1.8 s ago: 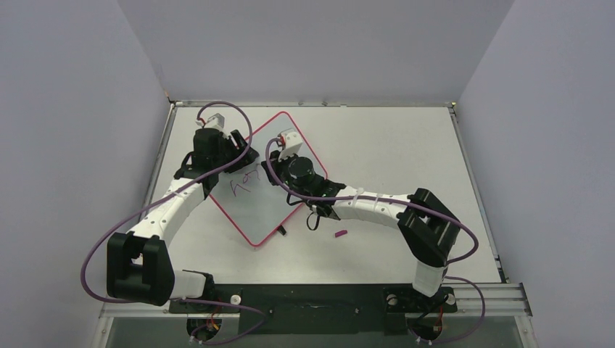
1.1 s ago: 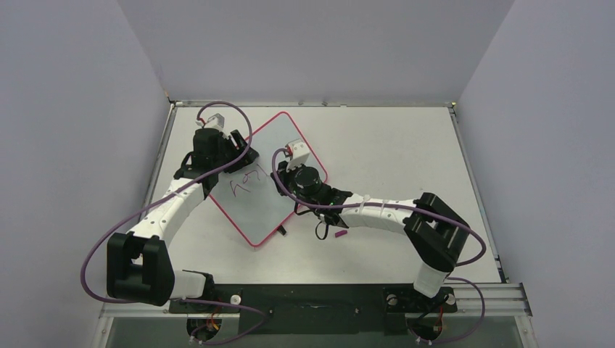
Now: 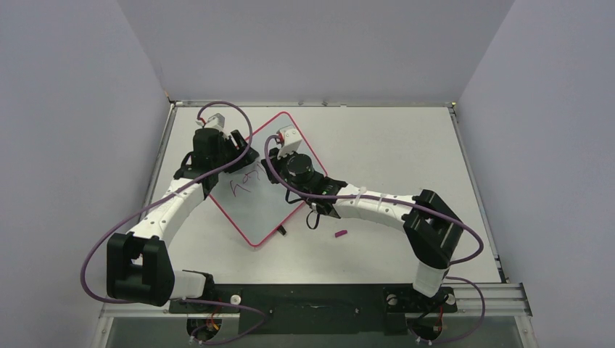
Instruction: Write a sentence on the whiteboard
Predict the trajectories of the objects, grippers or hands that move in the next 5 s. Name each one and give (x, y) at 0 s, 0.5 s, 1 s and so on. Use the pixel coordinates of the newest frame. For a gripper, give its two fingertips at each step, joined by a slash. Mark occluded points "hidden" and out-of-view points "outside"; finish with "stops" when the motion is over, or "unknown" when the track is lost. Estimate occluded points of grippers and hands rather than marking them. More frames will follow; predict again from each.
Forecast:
robot's right gripper: (263, 161)/(266, 159) (262, 162)/(264, 160) (265, 156)/(267, 155) (266, 158)/(268, 157) (268, 168)/(271, 167) (275, 160)/(278, 159) (267, 149)/(270, 148) (266, 152)/(269, 152) (277, 169)/(280, 168) (271, 156)/(273, 155) (267, 153)/(270, 152)

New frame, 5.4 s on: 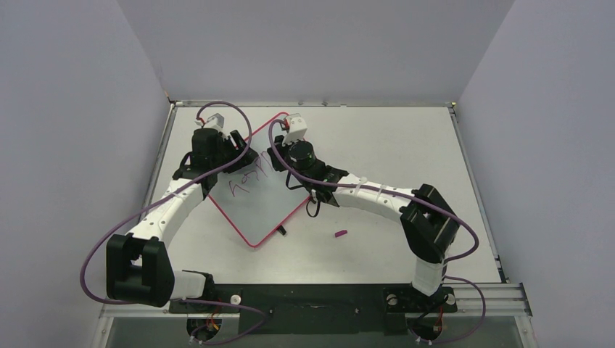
marker pen: (271, 153) (273, 156) (276, 164) (305, 157) (327, 165) (315, 162) (293, 154) (283, 150) (286, 159) (281, 152) (274, 141)
robot's right gripper: (270, 149)/(273, 148) (271, 152)/(274, 151) (273, 160)/(276, 159) (301, 152)/(304, 151) (329, 161)/(332, 160) (319, 166)/(322, 165) (290, 151)/(293, 150) (279, 145)/(282, 144) (288, 162)/(291, 161) (275, 132)/(278, 131) (273, 139)/(276, 138)

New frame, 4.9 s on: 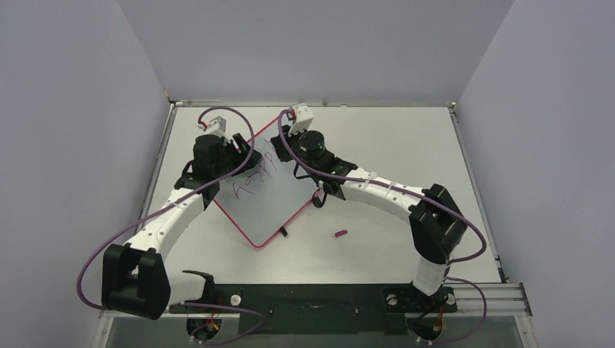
marker pen: (274, 141) (276, 140) (284, 140) (296, 145) (288, 145) (287, 145) (291, 156) (288, 152) (286, 144) (288, 144) (293, 146)
robot's right gripper: (273, 139)/(276, 138) (275, 138)/(278, 137) (283, 129)/(286, 128) (295, 145)/(298, 144) (285, 142)/(288, 141) (283, 143)/(286, 141) (289, 155)/(292, 154) (287, 153)/(290, 152) (282, 142)/(285, 141) (286, 138)/(289, 137) (293, 148)/(297, 147)

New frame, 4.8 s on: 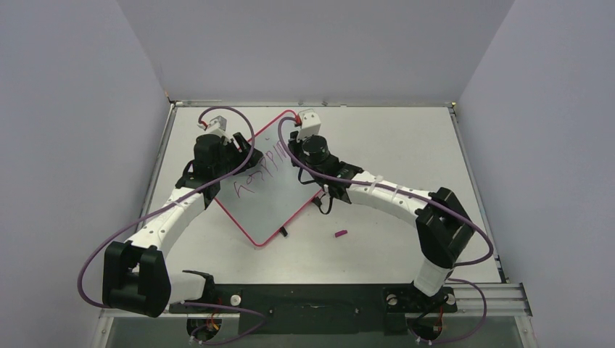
marker pen: (291, 146) (296, 147) (299, 147) (297, 143) (299, 137) (296, 138) (297, 148) (300, 147) (304, 138) (303, 129) (303, 129)
robot's right gripper: (290, 144)/(293, 143) (298, 150)/(301, 149) (296, 144)/(299, 143) (296, 141)/(299, 140) (296, 135)/(299, 134) (292, 137)/(295, 136) (294, 149)/(297, 148) (302, 148)/(305, 147) (304, 135)/(307, 135) (302, 126)/(305, 125) (300, 127)/(303, 127)

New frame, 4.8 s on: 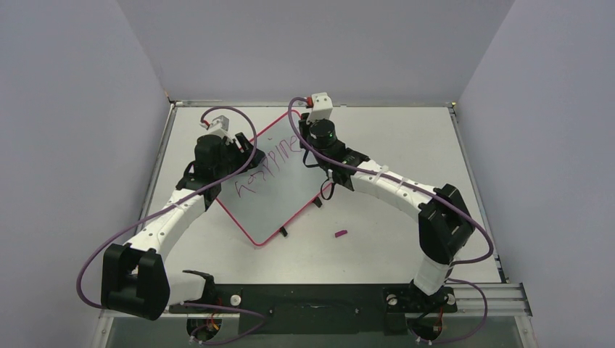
marker pen: (303, 127) (303, 132) (303, 137) (302, 141) (301, 144) (301, 147) (308, 139) (312, 128) (308, 127) stops
robot's right gripper: (301, 126)/(304, 126) (298, 128)/(301, 127) (301, 138)/(304, 138) (303, 140)/(306, 140) (305, 143)/(308, 143) (299, 148)/(302, 148) (307, 138)/(311, 138) (309, 124)/(312, 124) stops

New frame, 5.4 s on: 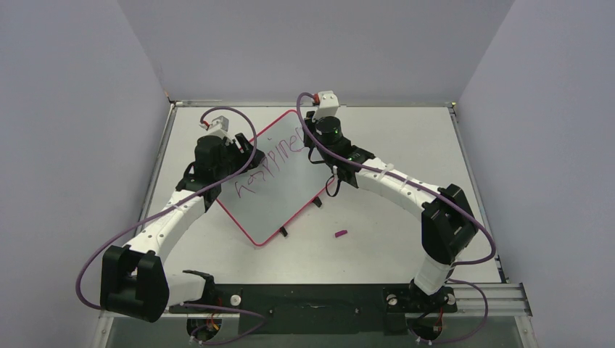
marker pen: (307, 126) (305, 129) (307, 131) (310, 131) (311, 134) (311, 137) (311, 139) (321, 141) (333, 157) (317, 184) (302, 193)
robot's right gripper: (304, 127)/(307, 126) (302, 130)/(305, 130) (304, 133)/(307, 132) (309, 131)/(312, 131) (310, 137)/(313, 137) (308, 138)/(311, 138) (305, 138)/(308, 138) (321, 134)/(324, 134) (332, 157)/(335, 156) (314, 182)/(317, 181) (286, 200)/(289, 199)

